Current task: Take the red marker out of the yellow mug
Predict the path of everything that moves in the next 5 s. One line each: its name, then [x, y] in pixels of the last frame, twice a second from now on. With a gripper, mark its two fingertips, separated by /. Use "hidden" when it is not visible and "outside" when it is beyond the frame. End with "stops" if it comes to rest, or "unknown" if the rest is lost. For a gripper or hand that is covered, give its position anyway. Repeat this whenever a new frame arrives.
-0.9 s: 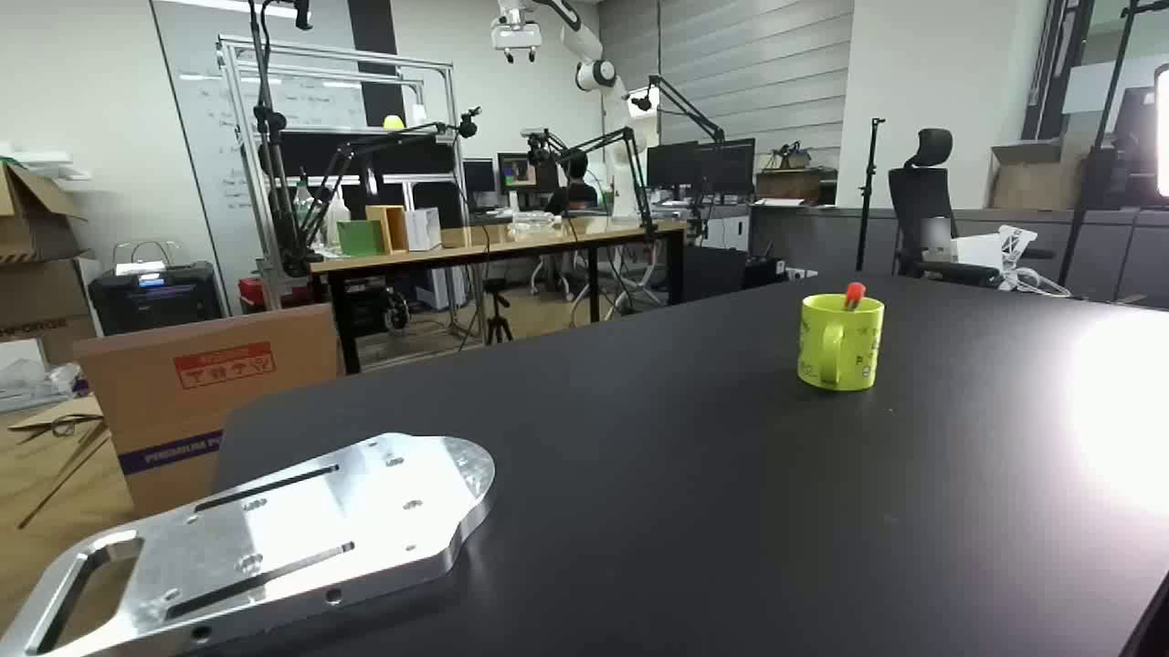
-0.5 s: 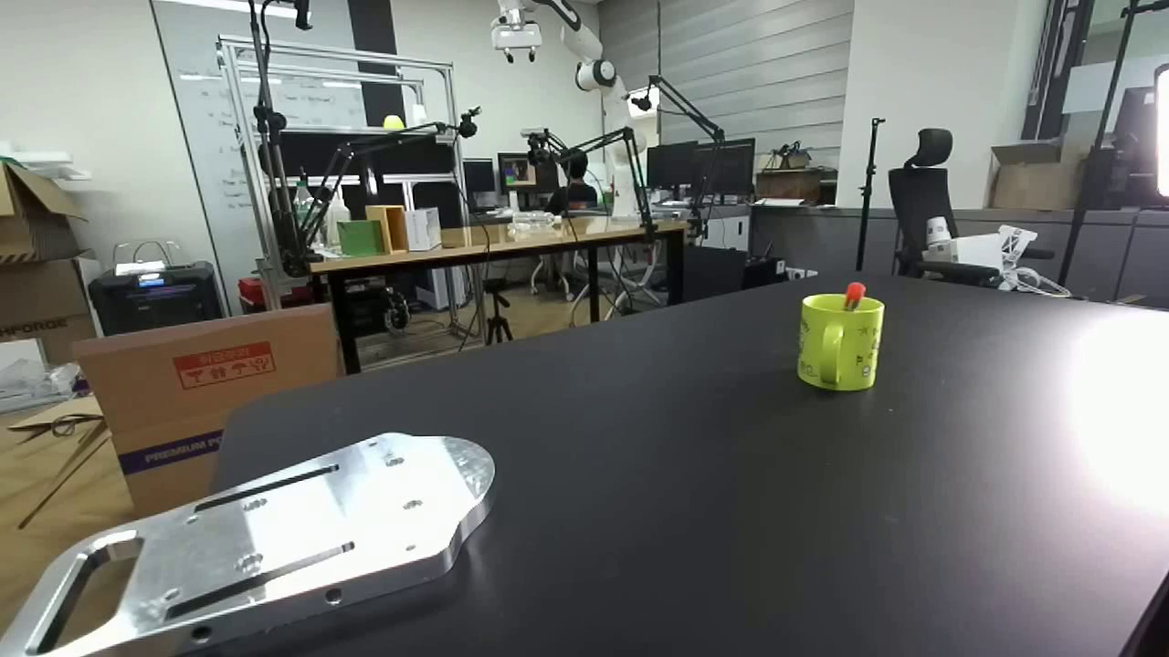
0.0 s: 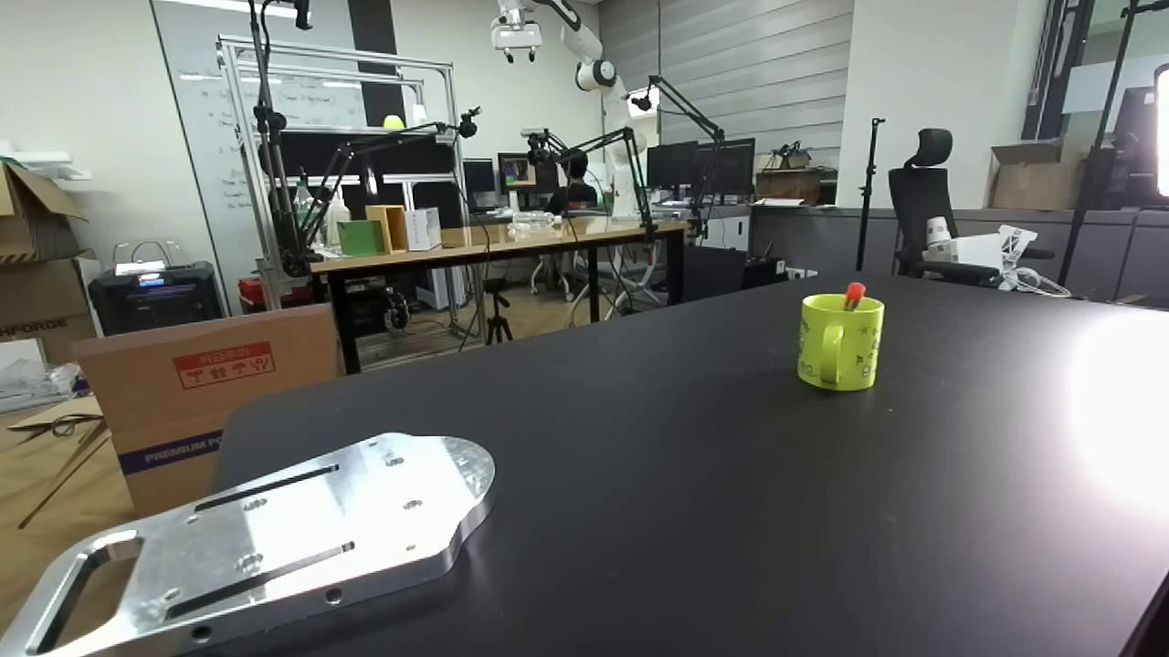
red marker: [840, 332] [840, 332] [840, 332] [840, 332] [840, 332] [840, 332] [840, 332] [840, 332] [840, 332] [835, 331] [833, 284]
gripper: outside outside [992, 66]/[1018, 97] [920, 148]/[943, 182] [909, 199]/[923, 235] [905, 201]/[922, 240] [882, 237]/[899, 284] [867, 255]/[877, 304] [854, 276]/[859, 309] [841, 290]/[841, 302] [835, 251]/[832, 260]

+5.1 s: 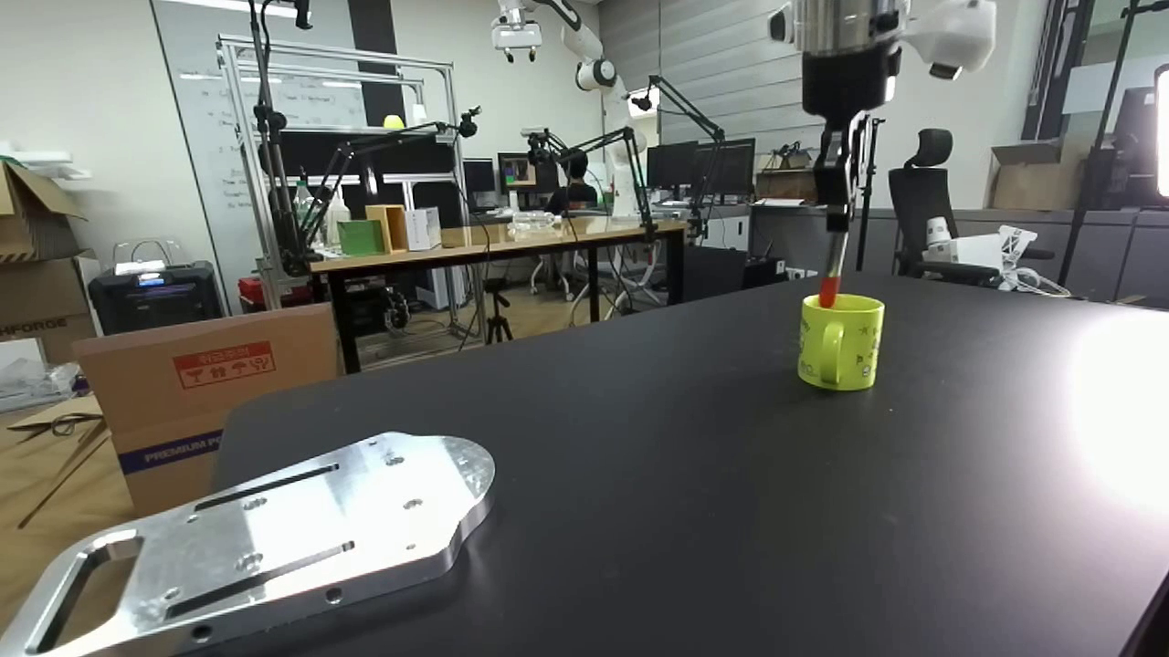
red marker: [833, 261] [979, 193] [1104, 239] [1167, 283] [1167, 292] [1137, 289] [1095, 297] [1061, 309] [1044, 310] [1045, 323] [1055, 340]
gripper: [839, 220]/[836, 228] [977, 128]/[971, 134] [1159, 185]/[1153, 186] outside outside [1154, 249]/[1143, 247] [1100, 263]/[1090, 261] [1067, 277]/[1056, 275] [1034, 276]/[1023, 275] [1016, 295]/[1005, 296] [1017, 321]/[1006, 322]

